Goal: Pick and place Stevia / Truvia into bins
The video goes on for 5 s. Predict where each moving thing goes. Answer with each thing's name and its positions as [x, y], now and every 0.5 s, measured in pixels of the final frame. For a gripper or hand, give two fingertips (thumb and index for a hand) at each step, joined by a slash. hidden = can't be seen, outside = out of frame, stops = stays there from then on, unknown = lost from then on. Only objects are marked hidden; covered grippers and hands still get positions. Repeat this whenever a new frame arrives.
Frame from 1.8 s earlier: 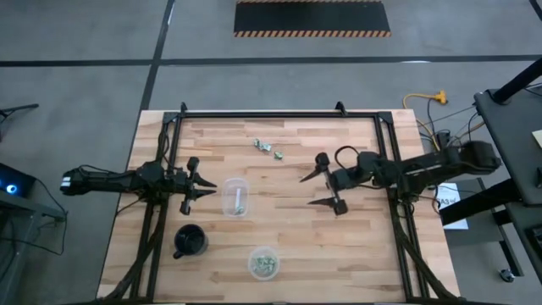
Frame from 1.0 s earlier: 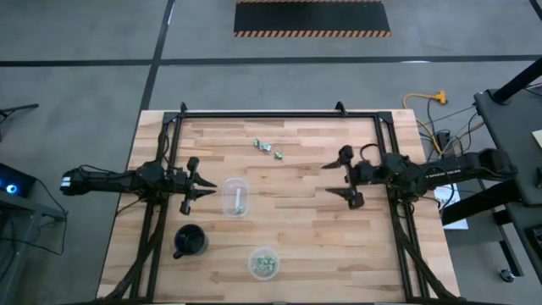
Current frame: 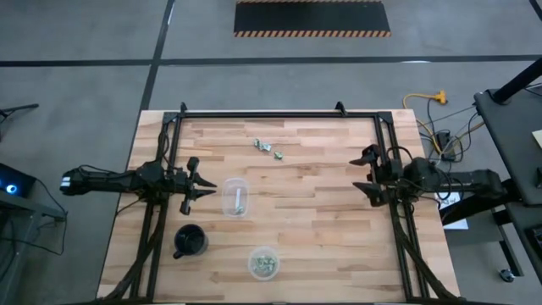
robot's left gripper: [216, 187]/[216, 191] [217, 188]/[216, 191] [217, 188]/[216, 191] [217, 186]/[216, 190] [213, 182]/[213, 186] [202, 172]/[202, 176] [192, 158]/[193, 162] [223, 136]/[225, 139] [268, 145]/[269, 149] [277, 147]/[278, 150] [279, 153]/[280, 156]
robot's right gripper: [353, 182]/[349, 163] [346, 182]/[345, 164] [343, 184]/[343, 166] stops

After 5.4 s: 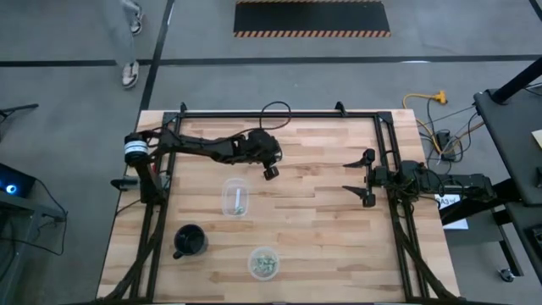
human hand: outside [56, 14]/[64, 17] [64, 61]/[72, 63] [73, 108]/[80, 109] [73, 169]/[80, 170] [47, 215]/[56, 213] [11, 279]/[20, 278] outside outside outside outside
robot's left gripper: [280, 151]/[281, 154] [280, 151]/[281, 153] [280, 148]/[283, 156] [280, 145]/[284, 157] [276, 144]/[282, 154] [276, 147]/[283, 157] [280, 151]/[287, 160] [281, 153]/[286, 161] [286, 160]/[286, 160] [284, 165]/[284, 165] [266, 175]/[266, 176]

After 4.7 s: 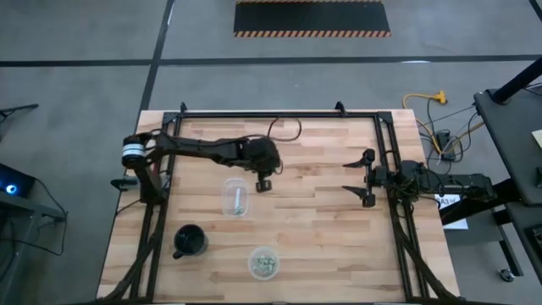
robot's left gripper: [276, 168]/[276, 169] [262, 181]/[261, 182] [245, 192]/[245, 192] [241, 189]/[241, 190] [238, 190]/[238, 190] [238, 186]/[238, 192] [241, 182]/[242, 196] [253, 158]/[258, 171] [255, 141]/[262, 150] [255, 134]/[264, 141] [253, 134]/[262, 142]

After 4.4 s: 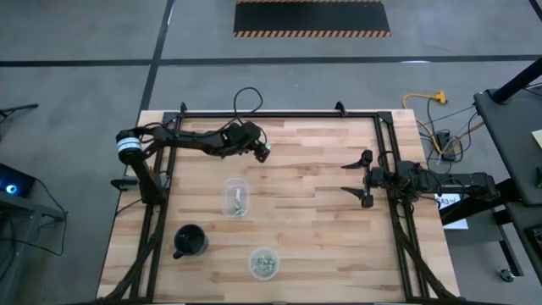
robot's left gripper: [257, 135]/[266, 143] [253, 135]/[262, 142] [252, 134]/[261, 141] [253, 135]/[261, 142] [253, 137]/[262, 145] [258, 136]/[266, 144] [257, 138]/[264, 145] [262, 144]/[263, 144] [266, 140]/[266, 141] [269, 152]/[269, 152] [264, 165]/[264, 166]

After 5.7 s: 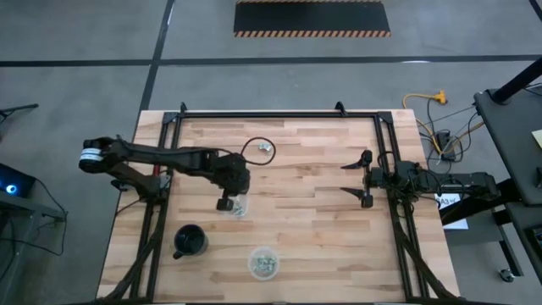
robot's left gripper: [247, 190]/[247, 191] [242, 191]/[242, 191] [240, 188]/[240, 191] [244, 178]/[244, 188] [255, 149]/[260, 160] [256, 138]/[263, 146] [258, 138]/[267, 145] [264, 141]/[272, 148] [264, 142]/[272, 149] [265, 143]/[273, 149] [273, 145]/[273, 145]

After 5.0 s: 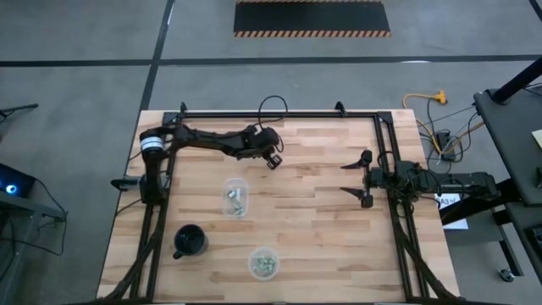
robot's left gripper: [273, 145]/[273, 145] [272, 163]/[272, 163] [266, 185]/[266, 185] [248, 184]/[248, 184] [241, 185]/[241, 185] [243, 186]/[243, 187] [240, 185]/[241, 189] [245, 183]/[245, 190] [273, 176]/[274, 182] [284, 165]/[285, 172] [288, 160]/[289, 168]

